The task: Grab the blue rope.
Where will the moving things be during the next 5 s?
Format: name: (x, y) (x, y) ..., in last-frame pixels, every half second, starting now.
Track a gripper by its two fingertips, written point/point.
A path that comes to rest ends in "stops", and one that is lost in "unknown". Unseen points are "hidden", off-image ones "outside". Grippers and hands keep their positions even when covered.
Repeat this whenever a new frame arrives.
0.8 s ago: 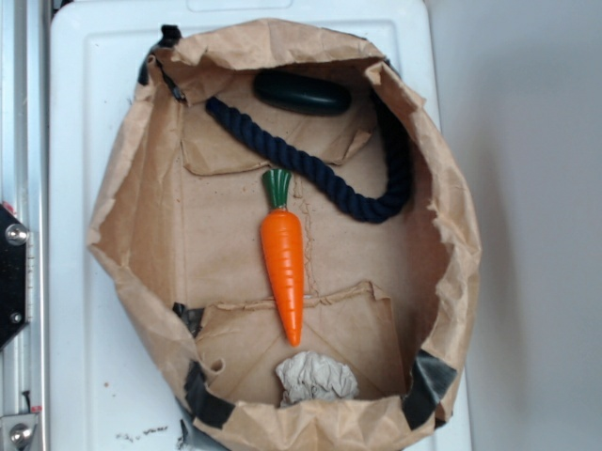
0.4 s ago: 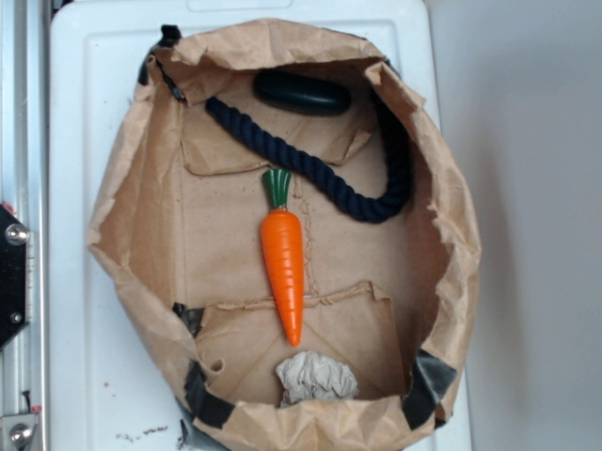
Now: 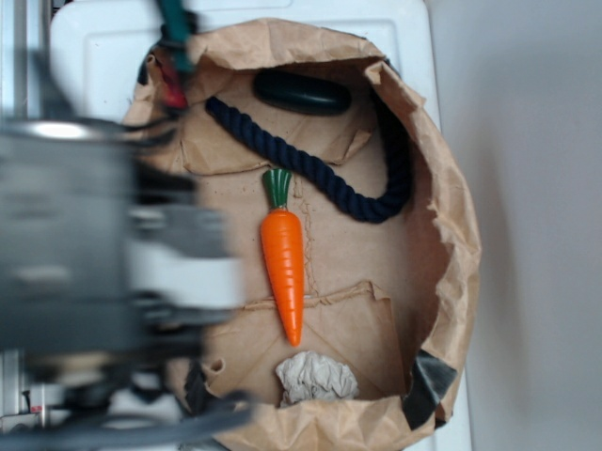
black robot gripper: (132, 296)/(132, 211) (317, 247)/(333, 165) (329, 225)/(349, 144) (336, 216)/(359, 138) (328, 217)/(349, 145) (333, 219)/(349, 153) (350, 221)/(365, 156) (356, 221)/(373, 160) (361, 219)/(379, 165) (363, 214)/(376, 175) (363, 207)/(372, 185)

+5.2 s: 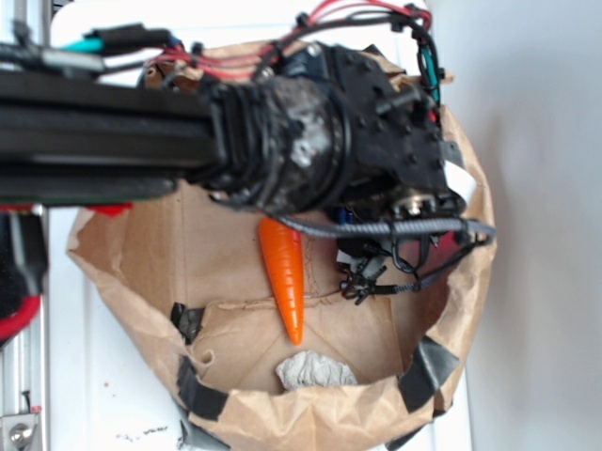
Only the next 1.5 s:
dark blue rope: (325, 171) (287, 169) (257, 193) (231, 193)
black robot gripper: (359, 204)/(368, 182) (307, 197)/(317, 175) (246, 224)/(256, 198) (202, 242)/(209, 213)

